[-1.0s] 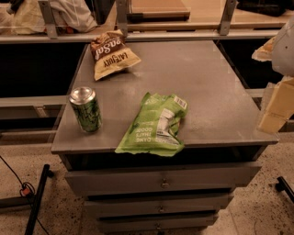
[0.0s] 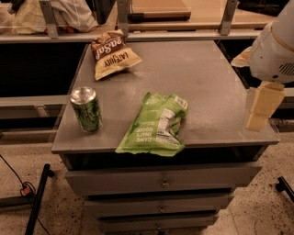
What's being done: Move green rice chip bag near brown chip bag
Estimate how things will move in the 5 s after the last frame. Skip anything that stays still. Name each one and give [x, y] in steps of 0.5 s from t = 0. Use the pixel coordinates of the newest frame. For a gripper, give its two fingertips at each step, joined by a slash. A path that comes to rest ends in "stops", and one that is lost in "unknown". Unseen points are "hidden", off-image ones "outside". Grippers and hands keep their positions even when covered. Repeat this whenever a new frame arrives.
green rice chip bag: [155, 126] [155, 126] [155, 126] [155, 126] [155, 126] [154, 126] [153, 128] [161, 121] [176, 112] [184, 87] [182, 67]
robot gripper: [231, 64]/[252, 130] [199, 71]/[235, 135] [175, 78]/[221, 138] [157, 87]/[209, 142] [144, 98]/[197, 151] [141, 105]/[188, 154] [142, 112]/[175, 144] [157, 108]/[182, 134] [175, 98]/[190, 124] [184, 74]/[193, 101] [184, 54]/[188, 82]

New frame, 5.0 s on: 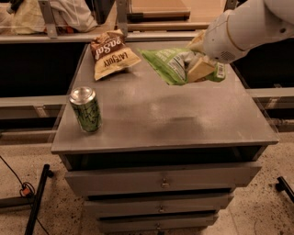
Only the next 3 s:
green rice chip bag: [182, 67] [180, 60] [178, 61] [164, 61] [154, 59] [145, 59] [133, 60]
robot gripper: [184, 54]/[188, 82] [182, 48]/[186, 76] [181, 49]/[185, 77] [166, 48]/[171, 75] [155, 47]/[161, 72] [146, 47]/[152, 71] [135, 48]/[140, 71]

